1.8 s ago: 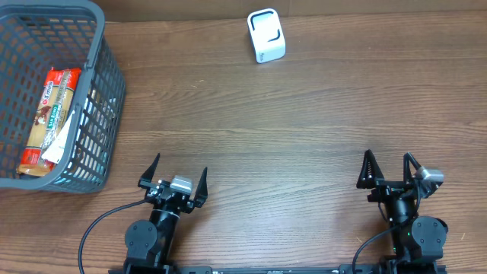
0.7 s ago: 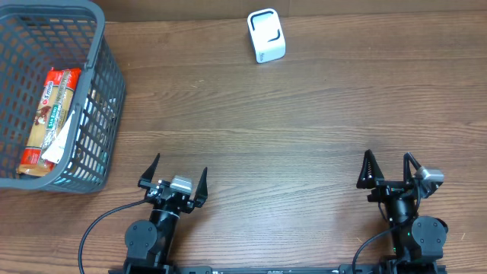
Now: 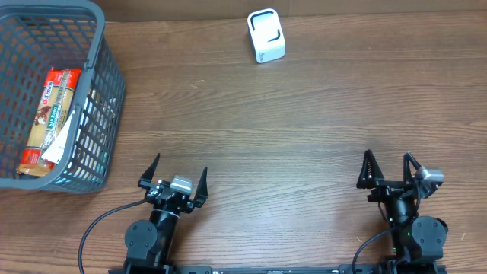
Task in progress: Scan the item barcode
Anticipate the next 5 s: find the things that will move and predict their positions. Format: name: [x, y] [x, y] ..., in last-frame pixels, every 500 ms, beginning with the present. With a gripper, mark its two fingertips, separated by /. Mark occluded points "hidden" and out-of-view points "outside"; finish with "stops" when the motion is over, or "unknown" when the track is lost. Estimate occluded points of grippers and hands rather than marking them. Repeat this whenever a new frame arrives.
left gripper: [159, 154]/[206, 167] [160, 153]/[207, 167] [160, 151]/[208, 166] [146, 135]/[200, 148] [104, 86]/[170, 96] [90, 30]/[110, 33] [23, 50]/[46, 65] [48, 77]/[65, 93] [59, 109]/[70, 122] [62, 122]/[78, 128] [61, 119]/[75, 123]

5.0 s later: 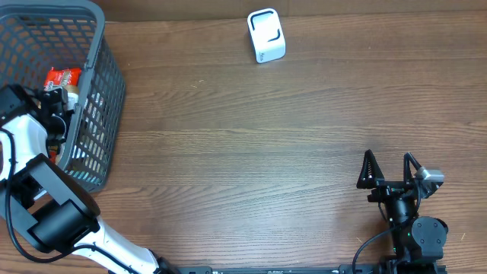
white tube with gold cap: [67, 123] [42, 81] [120, 77] [211, 101] [244, 116] [275, 129] [280, 137] stops
left gripper: [61, 119]/[75, 123] [39, 74]/[59, 82] [118, 71]/[137, 82] [208, 97]/[226, 107] [238, 117]/[256, 121] [268, 126]/[286, 130] [276, 114]/[291, 118] [124, 60]/[136, 83] [65, 77]/[80, 98] [45, 73]/[63, 91] [57, 80]/[70, 99]

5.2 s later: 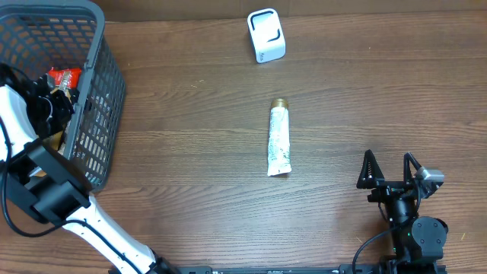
beige and brown snack pouch: [84, 126] [84, 126] [83, 126] [75, 117] [38, 71] [106, 65] [207, 89] [245, 120] [255, 131] [246, 130] [240, 129]
left gripper: [70, 93]/[79, 113] [70, 103]/[86, 115] [72, 106]/[82, 118] [65, 100]/[73, 109] [27, 59]/[32, 68] [100, 50]/[105, 59] [205, 73]/[211, 83] [250, 96]/[254, 107] [266, 97]/[272, 119] [150, 64]/[159, 85] [35, 45]/[51, 67]

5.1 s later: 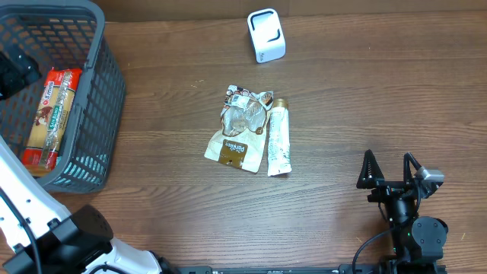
orange spaghetti packet: [49, 122] [49, 122] [50, 122] [52, 122] [56, 121] [70, 116] [81, 112] [81, 112] [81, 112] [81, 108] [87, 76]
small teal packet: [82, 166] [82, 166] [82, 166] [82, 166] [88, 165] [91, 165] stops
left gripper: [20, 50]/[40, 73] [39, 66]/[60, 80] [51, 84]/[72, 91] [48, 107]/[70, 109] [51, 111]/[70, 113] [28, 77]/[42, 89] [24, 56]/[37, 77] [70, 85]/[89, 102] [73, 103]/[91, 114] [73, 103]/[89, 116] [76, 78]/[93, 87]

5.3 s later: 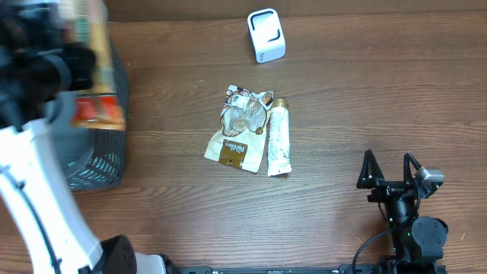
orange spaghetti packet: [91, 55] [217, 89] [240, 107] [263, 125] [267, 129] stops
small teal packet: [93, 165] [93, 165] [93, 165] [93, 165] [93, 165] [93, 165] [93, 165] [93, 164] [92, 150] [90, 146] [90, 145]
left gripper: [78, 61]/[96, 67] [209, 80]/[220, 95] [232, 82]/[246, 95] [256, 85]/[271, 96] [121, 62]/[136, 81] [64, 85]/[80, 100] [68, 117]/[84, 127] [76, 135]/[90, 147] [78, 134]/[91, 146] [77, 119]/[91, 131] [80, 121]/[92, 135]

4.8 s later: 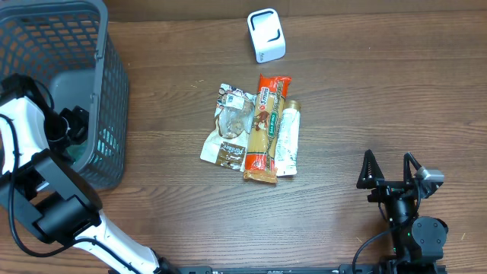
small teal packet: [90, 146] [89, 144] [87, 142] [87, 137] [71, 75] [166, 83] [213, 107] [241, 129] stops
left gripper: [76, 109]/[91, 120] [82, 129]/[92, 142] [82, 132]/[91, 142] [82, 127]/[90, 136] [68, 68]/[77, 79] [165, 74]/[172, 86] [213, 96]/[224, 105] [242, 117]/[258, 122] [203, 67]/[206, 91] [178, 66]/[183, 93] [178, 63]/[183, 91]
right gripper: [369, 150]/[408, 153] [369, 150]/[408, 153] [369, 150]/[408, 153] [369, 150]/[408, 153] [369, 150]/[408, 153] [369, 150]/[408, 153] [369, 150]/[408, 153] [369, 150]/[408, 153] [369, 150]/[408, 153] [363, 151]/[401, 152] [353, 152]/[391, 150]

